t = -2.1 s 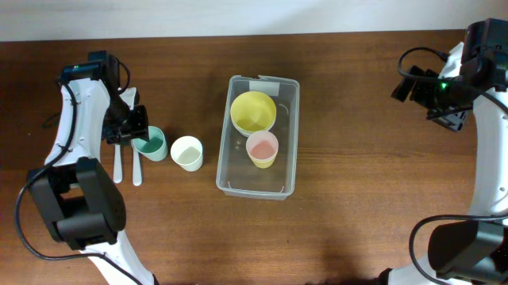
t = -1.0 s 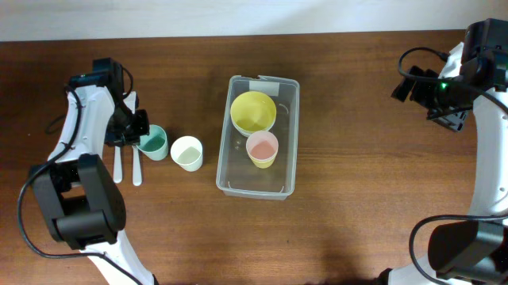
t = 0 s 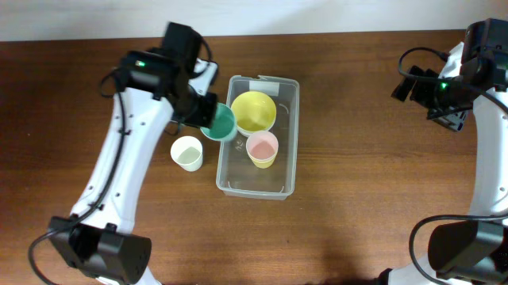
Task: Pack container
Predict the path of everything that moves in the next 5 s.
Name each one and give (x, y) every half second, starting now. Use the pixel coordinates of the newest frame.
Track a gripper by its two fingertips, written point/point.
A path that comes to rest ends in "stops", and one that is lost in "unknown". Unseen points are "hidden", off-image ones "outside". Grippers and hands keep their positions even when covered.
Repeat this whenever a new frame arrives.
teal cup: (219, 123) (234, 144) (239, 147) stops
white cup: (187, 154) (187, 154) (187, 154) (187, 154) (187, 154) (187, 154) (196, 130) (206, 100) (226, 117) (246, 135) (243, 143)
pink and yellow nested cups: (262, 149) (275, 148) stops
robot's left gripper: (206, 121)/(206, 121) (221, 138)/(221, 139) (226, 141)/(226, 141) (222, 132)/(235, 136) (172, 115)/(196, 118) (158, 151)/(181, 150) (172, 156)/(173, 156) (196, 104)/(197, 104) (243, 125)/(244, 125) (232, 132)/(233, 132) (212, 124)/(232, 129)

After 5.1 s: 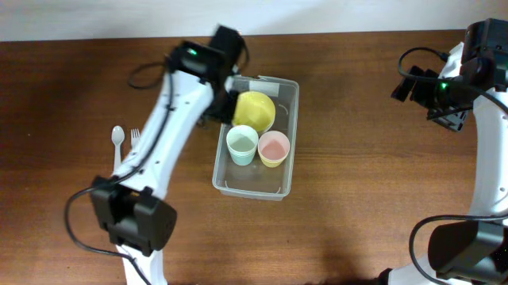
white plastic spoon: (118, 154) (118, 154) (118, 154) (118, 154) (118, 155) (117, 145) (159, 128) (238, 141) (247, 167) (254, 180) (255, 177)
robot's left gripper: (202, 113)/(224, 118) (116, 121)/(147, 117) (91, 147)/(116, 141) (100, 147)/(122, 143) (110, 154)/(124, 152) (114, 151)/(116, 151) (158, 113)/(161, 113) (248, 148)/(249, 151) (253, 172)/(252, 176) (250, 162)/(249, 172) (182, 100)/(201, 117)

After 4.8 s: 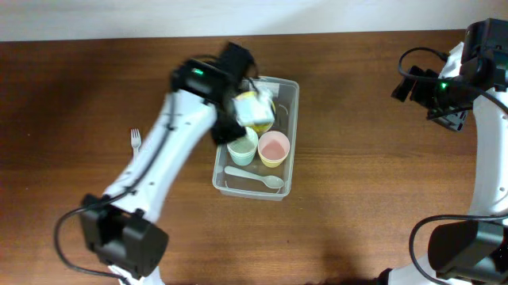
white plastic fork: (136, 157) (136, 157) (136, 157) (137, 157) (141, 156) (156, 133) (202, 111) (239, 152) (248, 168) (250, 177) (252, 184)
robot's left gripper: (230, 125)/(235, 139) (137, 94)/(166, 100) (127, 129)/(153, 124) (128, 149)/(150, 143) (141, 151)/(142, 151) (136, 117)/(139, 117) (233, 128)/(234, 131) (250, 163)/(249, 166) (256, 163)/(255, 166) (257, 148)/(251, 184) (198, 87)/(226, 125)

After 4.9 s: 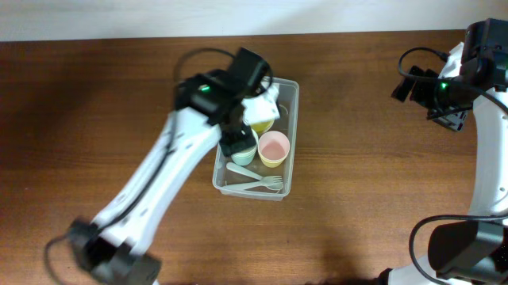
robot's left gripper: (220, 99)/(237, 139) (69, 95)/(131, 99) (63, 103)/(125, 105) (63, 104)/(125, 105) (63, 103)/(125, 105) (63, 104)/(125, 105) (63, 104)/(125, 105) (63, 104)/(125, 105) (63, 104)/(125, 105) (57, 102)/(121, 102) (95, 152)/(151, 158)
robot's right gripper: (394, 94)/(431, 115) (394, 94)/(431, 115) (392, 94)/(429, 115) (352, 97)/(397, 104) (365, 135)/(416, 127) (361, 184)/(407, 178) (351, 193)/(393, 188) (348, 196)/(389, 191) stops

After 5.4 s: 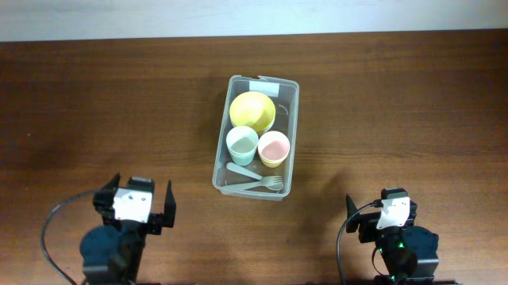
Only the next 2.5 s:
robot's left gripper: (121, 176)/(169, 183) (131, 185)/(177, 192) (139, 183)/(183, 191) stops

